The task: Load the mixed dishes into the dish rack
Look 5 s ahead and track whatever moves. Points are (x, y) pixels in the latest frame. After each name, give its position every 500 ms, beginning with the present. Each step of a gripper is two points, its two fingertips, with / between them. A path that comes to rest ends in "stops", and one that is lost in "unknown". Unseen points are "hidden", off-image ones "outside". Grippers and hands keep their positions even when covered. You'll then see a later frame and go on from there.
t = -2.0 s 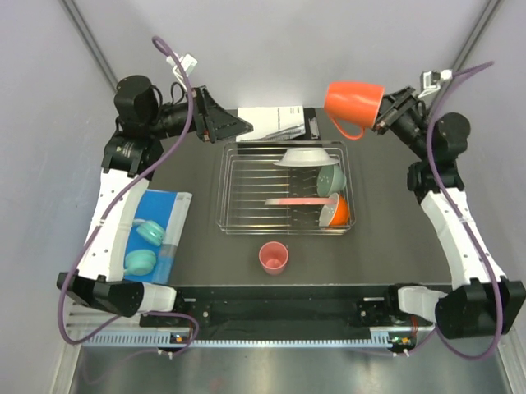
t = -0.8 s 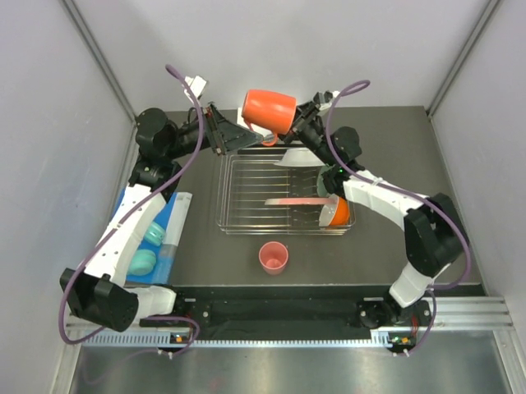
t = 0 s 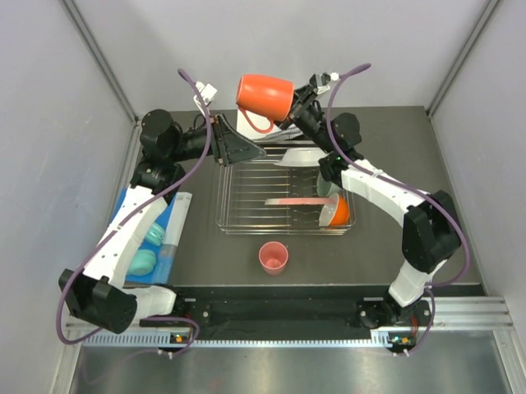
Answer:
orange mug: (265, 98) (265, 98) (257, 103) (254, 100) (252, 107) (252, 108) (235, 103) (246, 124) (246, 148) (249, 159) (251, 167)
robot's left gripper: (264, 148)/(266, 151) (264, 130)/(268, 132) (266, 127)/(268, 127) (263, 123)/(264, 123) (260, 129)/(262, 130) (261, 131)/(262, 131) (242, 124)/(244, 124) (242, 139)/(245, 139) (242, 168)/(246, 168) (243, 174)/(246, 175) (244, 182)/(248, 182)
robot's right gripper: (256, 94)/(255, 95) (255, 95)/(254, 96) (246, 101)/(246, 102) (242, 98)/(241, 99) (239, 105)/(237, 108) (240, 105)/(232, 121) (268, 124)/(261, 140) (326, 155)/(320, 164) (351, 164)/(355, 167) (350, 165)/(357, 172) (348, 168)/(356, 175)

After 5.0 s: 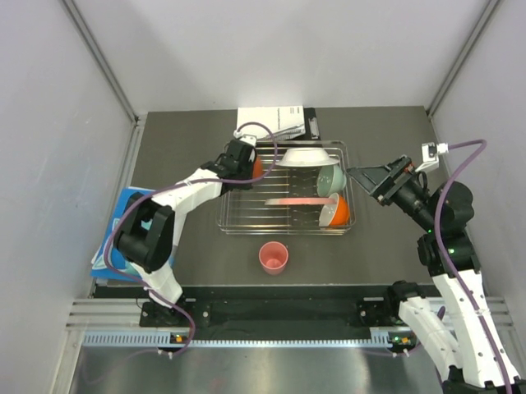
pink cup: (274, 257) (274, 257) (274, 257) (274, 257) (274, 257) (274, 257) (274, 257) (274, 256) (298, 218) (268, 184) (265, 168)
robot's left gripper: (244, 182)/(248, 183) (243, 185)/(246, 186) (235, 184)/(258, 188) (230, 155)/(257, 158) (199, 137)/(230, 155) (200, 163)/(228, 180) (201, 169)/(229, 185) (197, 158)/(227, 173) (230, 114)/(244, 115) (249, 143)/(249, 140) (251, 156)/(250, 153)
robot's right gripper: (348, 167)/(357, 175) (347, 167)/(357, 175) (347, 167)/(359, 175) (314, 199)/(338, 196) (265, 261)/(287, 242) (284, 254)/(298, 245) (277, 256)/(288, 249) (283, 254)/(283, 253) (304, 201)/(305, 201) (266, 182)/(267, 182) (261, 164)/(261, 164)

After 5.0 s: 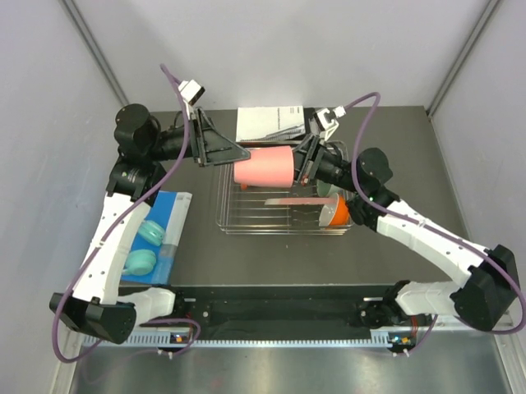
pink cup: (265, 167) (255, 160) (253, 159) (251, 158) (250, 160) (251, 165) (242, 169) (246, 194) (233, 202) (235, 201) (237, 204)
robot's left gripper: (251, 155)/(250, 153) (251, 155)/(250, 152) (250, 154)/(248, 153) (249, 157)/(251, 160) (249, 160)/(253, 167) (248, 166)/(252, 173) (227, 146)/(235, 155) (228, 187)/(242, 202) (223, 193)/(234, 211) (226, 193)/(236, 211) (229, 195)/(238, 213)
robot's right gripper: (261, 164)/(261, 164) (251, 159)/(251, 159) (249, 155)/(249, 155) (248, 157)/(248, 157) (248, 160)/(248, 160) (248, 158)/(247, 160) (295, 158)/(297, 164) (323, 160)/(332, 164) (328, 172)/(338, 176) (330, 179)/(341, 183) (332, 180)/(343, 185)

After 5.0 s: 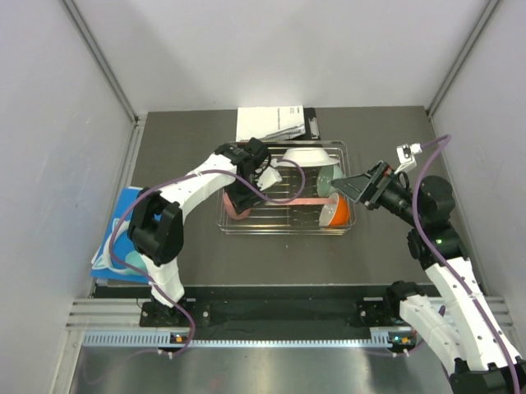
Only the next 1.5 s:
robot's left gripper: (229, 195)/(238, 213) (229, 190)/(242, 214) (225, 157)/(244, 181) (167, 165)/(200, 176)
robot's right gripper: (332, 180)/(343, 185) (332, 184)/(343, 188) (335, 183)/(352, 188) (358, 184)/(386, 186)

